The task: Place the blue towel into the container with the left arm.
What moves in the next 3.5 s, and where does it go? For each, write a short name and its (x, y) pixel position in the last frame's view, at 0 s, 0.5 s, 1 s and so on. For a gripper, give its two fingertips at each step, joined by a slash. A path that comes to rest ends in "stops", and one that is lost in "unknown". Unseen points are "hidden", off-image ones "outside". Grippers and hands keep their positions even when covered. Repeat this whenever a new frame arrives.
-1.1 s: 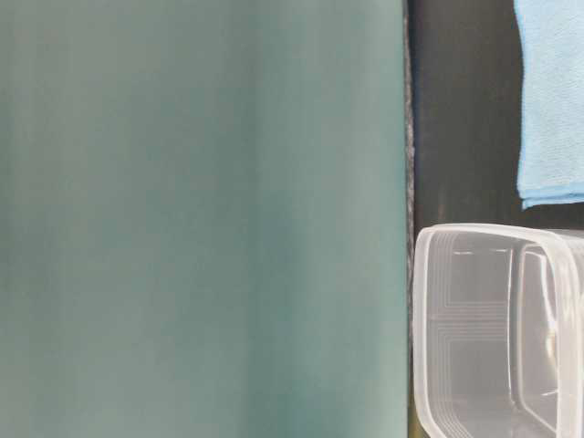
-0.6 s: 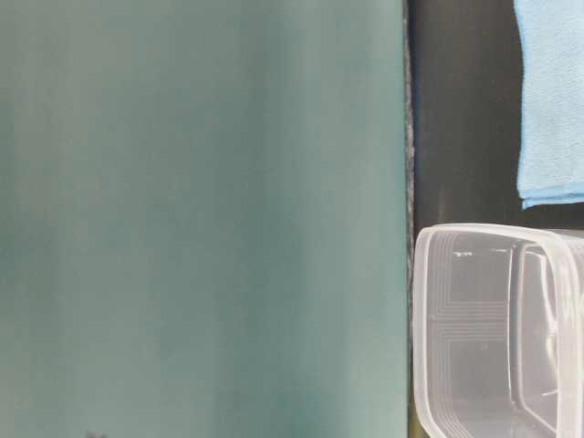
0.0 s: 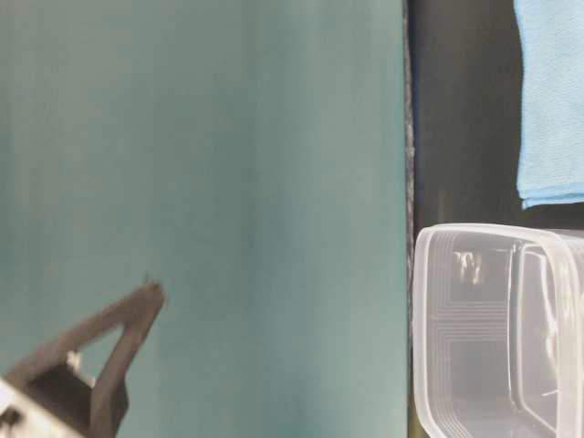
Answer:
blue folded towel: (557, 99) (557, 99) (557, 99) (557, 99) (560, 94) (502, 118) (320, 229) (374, 336)
robot gripper: (158, 289)/(150, 284) (276, 160)/(278, 154) (519, 79)/(520, 71) (574, 69)/(574, 63) (582, 63)/(582, 59) (517, 106)/(517, 102) (293, 244)/(291, 239) (349, 349)/(347, 344)

